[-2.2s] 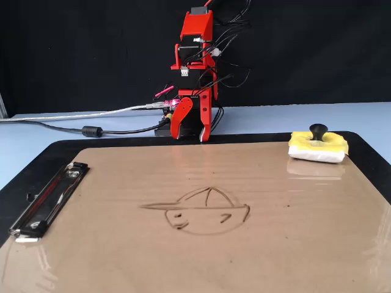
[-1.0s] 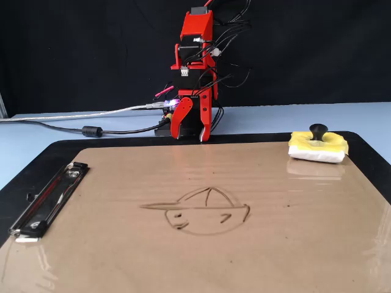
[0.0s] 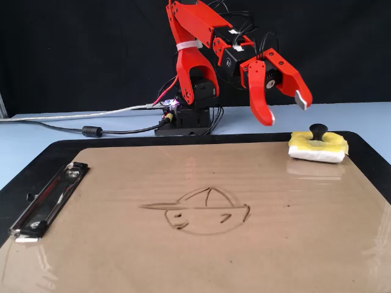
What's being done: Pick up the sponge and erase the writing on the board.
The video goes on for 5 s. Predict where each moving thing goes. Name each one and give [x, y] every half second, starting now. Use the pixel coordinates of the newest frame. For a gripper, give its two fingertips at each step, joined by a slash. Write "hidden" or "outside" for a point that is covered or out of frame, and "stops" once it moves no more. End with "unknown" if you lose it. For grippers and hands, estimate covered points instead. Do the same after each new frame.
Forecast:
yellow and white sponge with black knob: [318, 145] [318, 145] [318, 145] [319, 146] [319, 146] [317, 144] [315, 142] [274, 157] [181, 178] [147, 201] [131, 213]
red robot gripper: [271, 125]/[305, 109] [297, 126]/[320, 113] [322, 127]/[334, 117] [319, 143]/[330, 134] [321, 146]/[330, 138] [321, 145]/[327, 137] [320, 142]/[324, 135] [271, 157]/[281, 152] [169, 176]/[190, 178] [127, 198]/[144, 201] [107, 211]/[121, 214]

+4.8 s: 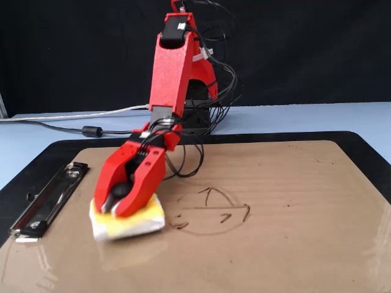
yellow and white sponge with black knob: [127, 214] [143, 206] [178, 174] [185, 179] [190, 192] [194, 191] [198, 184] [201, 200] [212, 186] [221, 202] [232, 216]
red robot gripper: [101, 212]/[116, 215] [122, 204]/[135, 207] [165, 175]/[178, 177] [172, 180]/[186, 181] [178, 190]/[192, 190] [182, 190]/[196, 191] [186, 185]/[200, 186] [188, 199]/[203, 199] [205, 186]/[218, 186] [213, 201]/[227, 201] [223, 215]/[239, 215]

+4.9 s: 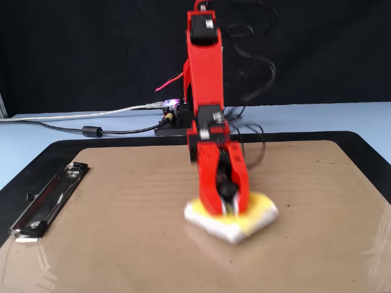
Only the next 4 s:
yellow and white sponge with black knob: [232, 215] [235, 221] [238, 226] [242, 231] [286, 170] [314, 147] [319, 147] [315, 145] [311, 143]
red robot gripper: [222, 214]/[238, 214] [227, 220]/[243, 220] [231, 226]/[247, 225] [236, 231]/[251, 231] [291, 173]/[301, 168] [326, 151]/[332, 144] [300, 148]/[311, 142] [245, 140]/[262, 137] [189, 133]/[214, 132]

